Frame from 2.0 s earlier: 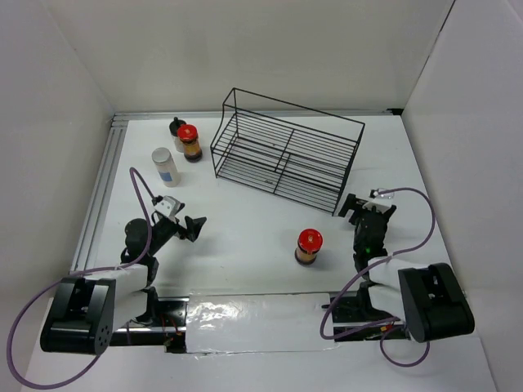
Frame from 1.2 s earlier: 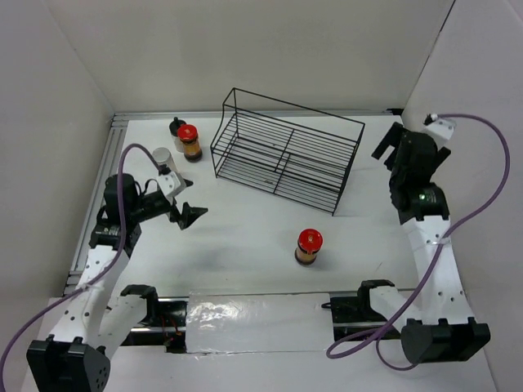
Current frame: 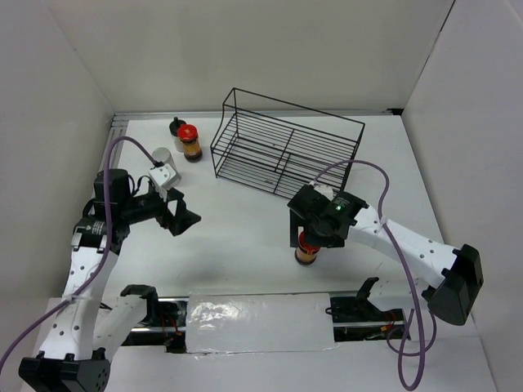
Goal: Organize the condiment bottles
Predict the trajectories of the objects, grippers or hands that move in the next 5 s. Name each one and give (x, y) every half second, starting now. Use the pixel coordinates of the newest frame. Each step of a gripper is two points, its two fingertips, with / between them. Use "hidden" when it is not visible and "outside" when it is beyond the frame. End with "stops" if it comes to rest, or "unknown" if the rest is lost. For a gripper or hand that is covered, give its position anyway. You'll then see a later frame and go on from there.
red-lidded sauce jar: (308, 247) (306, 245) (276, 191) (313, 141) (339, 157) (336, 152) stops
white shaker with blue label: (166, 167) (166, 167) (166, 167) (166, 167) (166, 167) (166, 167) (166, 167) (166, 167) (166, 166) (174, 157) (223, 125)
robot's left gripper: (184, 196)/(201, 216) (183, 195)/(200, 216) (183, 194)/(200, 215) (183, 194)/(200, 215) (182, 193)/(199, 214) (180, 191)/(199, 210) (153, 171)/(180, 178) (142, 168)/(169, 171) (153, 159)/(171, 162) (157, 145)/(175, 149) (208, 108)/(224, 119)
robot's right gripper: (297, 245)/(327, 245) (297, 240)/(320, 240) (262, 203)/(286, 198) (304, 136)/(330, 136) (329, 149)/(353, 150) (327, 143)/(350, 145) (322, 138)/(352, 139) (333, 127)/(367, 129) (341, 130)/(375, 132) (341, 131)/(376, 134) (338, 146)/(371, 148)

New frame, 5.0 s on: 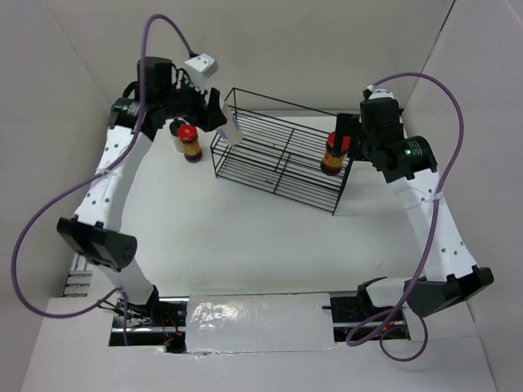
white shaker with blue label: (226, 122) (238, 128) stops
robot's left gripper: (211, 109)/(227, 120) (227, 117)/(242, 128) (226, 116)/(242, 128) (221, 105)/(244, 119) (160, 86)/(167, 89) (165, 138)/(186, 147) (178, 151)/(195, 163) (182, 145)/(198, 157) (189, 144)/(201, 153) (191, 138)/(203, 148) (191, 138)/(203, 148)
robot's right gripper: (338, 147)/(371, 149) (338, 158)/(371, 162) (337, 158)/(370, 162) (336, 159)/(369, 162) (338, 159)/(367, 161) (334, 145)/(367, 147) (331, 132)/(364, 133) (326, 131)/(359, 131) (320, 132)/(352, 130) (319, 132)/(351, 129) (315, 131)/(347, 127)

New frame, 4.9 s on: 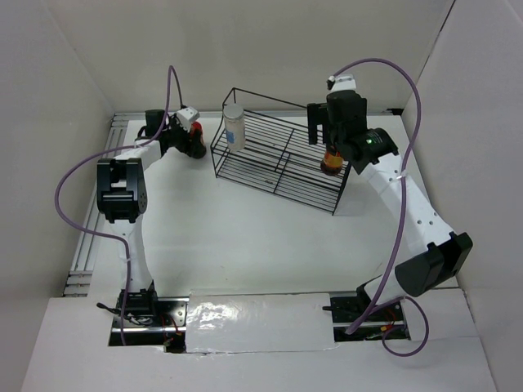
red-lidded sauce jar: (195, 140) (186, 155) (179, 161) (195, 179) (204, 189) (206, 189) (207, 188) (218, 189) (262, 149) hidden (300, 143)
robot's left gripper: (191, 138)/(204, 148) (185, 152)/(196, 162) (182, 157)/(191, 172) (206, 174)/(207, 195) (216, 183)/(214, 206) (218, 184)/(216, 207) (219, 182)/(217, 205) (220, 178)/(219, 205) (207, 165)/(215, 189) (200, 161)/(213, 182) (198, 159)/(211, 179)
robot's right gripper: (316, 130)/(348, 127) (308, 134)/(340, 127) (275, 152)/(302, 135) (213, 192)/(227, 162) (203, 192)/(215, 162) (198, 191)/(206, 167) (199, 189)/(208, 167) (207, 191)/(219, 171) (252, 143)/(276, 134) (294, 121)/(317, 119) (290, 131)/(313, 130)

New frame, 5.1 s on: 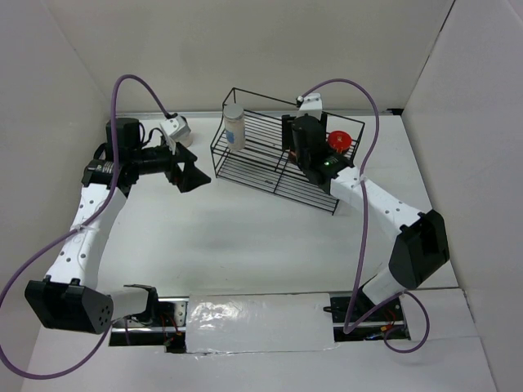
black-capped white bottle: (181, 131) (181, 131) (181, 131) (181, 131) (181, 131) (181, 131) (180, 130) (174, 126) (194, 134) (242, 152) (258, 136)
robot's left gripper: (197, 159)/(211, 178) (195, 158)/(209, 177) (193, 157)/(208, 175) (166, 125)/(190, 135) (164, 127)/(186, 133) (169, 127)/(191, 133) (171, 126)/(188, 131) (165, 120)/(183, 127) (183, 125)/(196, 143) (251, 138)/(259, 159) (253, 122)/(265, 139)
robot's right gripper: (290, 131)/(313, 131) (289, 131)/(313, 130) (282, 119)/(313, 116) (301, 102)/(335, 99) (315, 96)/(352, 92) (311, 90)/(347, 84) (313, 85)/(350, 80) (317, 88)/(354, 83) (329, 94)/(367, 92) (334, 111)/(370, 110) (341, 124)/(377, 125)

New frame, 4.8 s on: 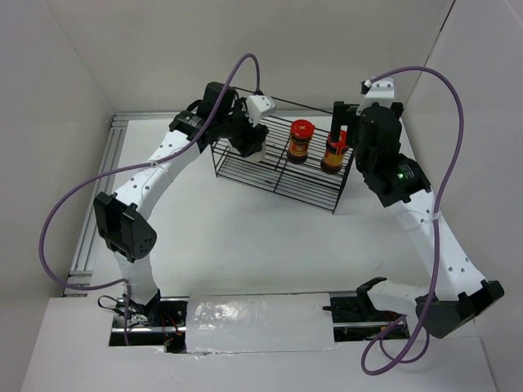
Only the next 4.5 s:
black-capped white bottle: (254, 141) (262, 132) stops
robot's left gripper: (250, 131)/(262, 148) (256, 123)/(268, 139) (257, 125)/(270, 140) (257, 125)/(271, 139) (255, 125)/(270, 139) (255, 123)/(273, 140) (257, 116)/(275, 134) (247, 82)/(268, 105) (140, 102)/(169, 113) (130, 169)/(154, 171)
robot's right gripper: (341, 120)/(377, 121) (343, 125)/(378, 128) (342, 127)/(377, 129) (342, 128)/(377, 131) (343, 130)/(377, 132) (342, 130)/(377, 132) (341, 130)/(375, 132) (350, 135)/(384, 139) (386, 147)/(418, 160) (376, 169)/(403, 186)

